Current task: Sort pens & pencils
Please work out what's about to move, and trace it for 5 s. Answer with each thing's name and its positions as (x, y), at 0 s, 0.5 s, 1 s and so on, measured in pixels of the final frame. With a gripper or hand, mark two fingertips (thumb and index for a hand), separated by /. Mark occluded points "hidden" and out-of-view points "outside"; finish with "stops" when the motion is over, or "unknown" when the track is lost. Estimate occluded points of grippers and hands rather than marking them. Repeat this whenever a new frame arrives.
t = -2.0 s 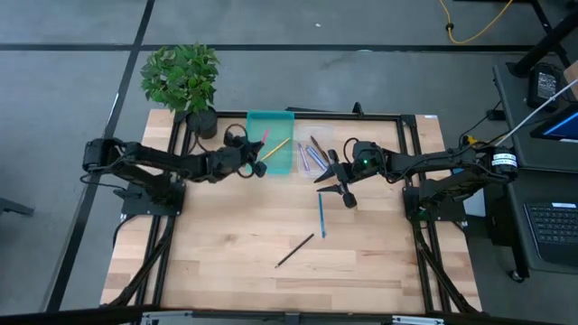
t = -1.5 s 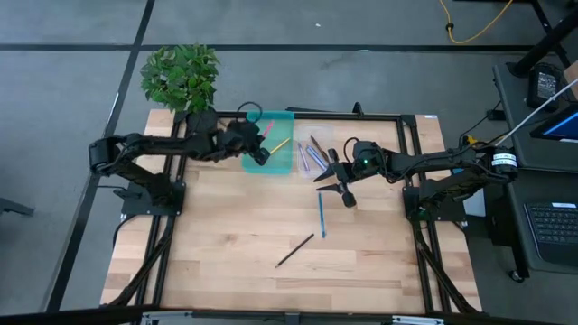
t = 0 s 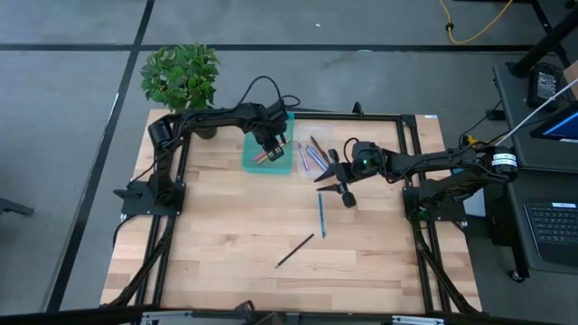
robot's left gripper: (272, 145)/(274, 148) (284, 155)/(285, 159) (266, 195)/(265, 200) (256, 210)/(255, 215) (253, 221)/(252, 226) (251, 225)/(249, 230) stops
robot's right gripper: (317, 190)/(315, 182) (318, 187)/(316, 180) (316, 185)/(316, 178) (321, 197)/(324, 191) (315, 217)/(320, 212) (310, 223)/(315, 218) (316, 213)/(323, 209) (318, 215)/(325, 212) (319, 216)/(325, 214) stops

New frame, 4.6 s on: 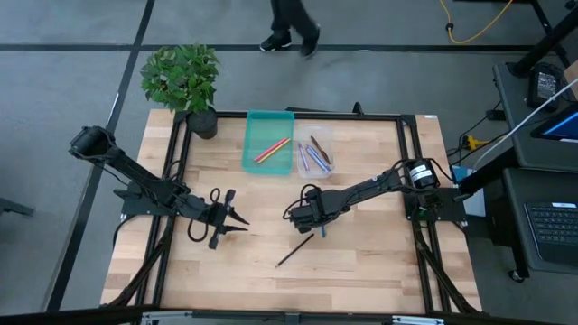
blue pencil: (322, 215) (321, 215) (320, 216) (319, 217) (315, 216) (308, 215) (301, 214) (294, 213) (286, 220) stops
robot's left gripper: (250, 225)/(248, 230) (250, 225)/(248, 230) (250, 225)/(248, 230) (250, 225)/(248, 230) (250, 225)/(248, 230) (250, 225)/(248, 230) (250, 225)/(248, 230) (250, 224)/(249, 228) (251, 223)/(249, 228) (254, 215)/(253, 219) (272, 215)/(271, 219)
robot's right gripper: (319, 220)/(326, 217) (319, 220)/(325, 218) (321, 219)/(322, 218) (321, 218)/(322, 217) (315, 215)/(316, 215) (311, 215)/(312, 215) (303, 211)/(303, 211) (296, 208)/(296, 208) (292, 208)/(292, 208) (289, 194)/(289, 194) (296, 195)/(297, 195)

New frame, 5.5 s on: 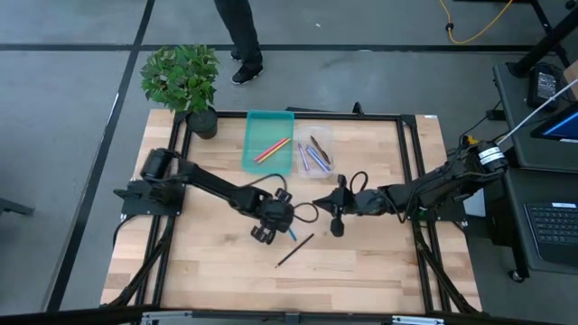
blue pencil: (284, 221) (284, 221) (284, 221) (284, 221) (284, 221) (284, 221) (281, 222) (280, 218) (284, 207) (288, 195) (288, 195)
human hand: outside outside (218, 5)/(222, 11) outside outside (192, 5)/(196, 8) (149, 14)/(154, 19) (119, 19)/(124, 25) (108, 17)/(113, 24) (97, 14)/(103, 22) (97, 19)/(105, 27)
robot's left gripper: (283, 216)/(280, 221) (284, 219)/(280, 223) (280, 221)/(277, 224) (278, 223)/(275, 225) (277, 223)/(276, 224) (278, 222)/(277, 223) (274, 223)/(274, 223) (273, 221)/(273, 221) (266, 215)/(266, 215) (267, 207)/(267, 207) (280, 196)/(279, 201)
robot's right gripper: (313, 203)/(313, 202) (315, 212)/(315, 211) stops

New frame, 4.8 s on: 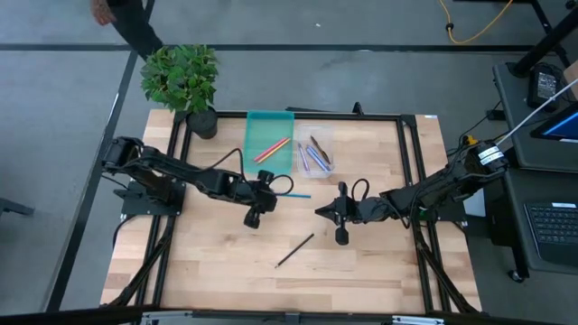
human hand: (93, 17)/(100, 25) (103, 22)/(111, 30) (102, 23)/(111, 31) (79, 14)/(87, 20) outside outside (45, 23)/(52, 32) (111, 26)/(119, 33) (117, 38)/(121, 45) (110, 12)/(118, 20) (125, 9)/(132, 16)
robot's left gripper: (277, 201)/(276, 204) (285, 195)/(283, 201) (289, 196)/(288, 202) (287, 190)/(285, 195) (288, 192)/(287, 197) (287, 195)/(286, 200) (286, 196)/(285, 201) (285, 198)/(285, 199) stops

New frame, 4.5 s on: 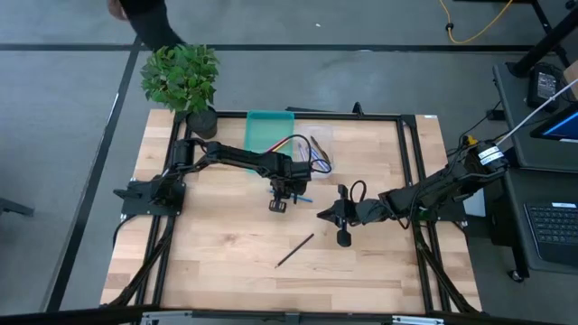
blue pencil: (290, 195) (285, 198) (279, 202) (275, 204) (274, 204) (283, 191) (290, 181) (291, 181) (291, 181) (289, 191) (288, 197)
human hand: (110, 12)/(118, 20) (125, 9)/(132, 16) (140, 7)/(145, 12) (158, 7)/(163, 12) (168, 12)/(173, 18) (160, 8)/(165, 14) (155, 3)/(162, 8) (154, 3)/(162, 8) (156, 4)/(164, 10) (157, 3)/(165, 8) (158, 2)/(165, 5)
robot's left gripper: (285, 200)/(285, 200) (282, 201)/(282, 201) (275, 204)/(275, 204) (268, 204)/(268, 204) (271, 204)/(271, 204) (267, 201)/(267, 201) (267, 198)/(267, 198) (281, 195)/(281, 195) (293, 177)/(293, 177) (294, 184)/(294, 184) (292, 190)/(292, 190)
robot's right gripper: (317, 217)/(317, 216) (317, 217)/(318, 216) (318, 218)/(318, 216) (319, 220)/(319, 219) (319, 220)/(319, 219) (319, 220)/(319, 219) (317, 219)/(317, 217) (313, 205)/(314, 203) (312, 190)/(313, 189) stops

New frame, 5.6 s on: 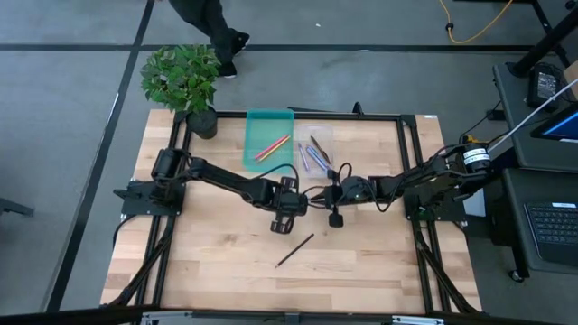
human hand: outside outside outside outside outside outside outside outside outside (196, 3)/(203, 7) (242, 6)/(249, 13)
robot's left gripper: (294, 207)/(294, 207) (293, 200)/(292, 205) (290, 193)/(289, 198) (291, 195)/(290, 200) (286, 200)/(286, 205) (286, 201)/(285, 205) (285, 204)/(285, 205) (286, 205)/(286, 205) (286, 202)/(286, 202) (283, 200)/(283, 200) (290, 182)/(290, 182)

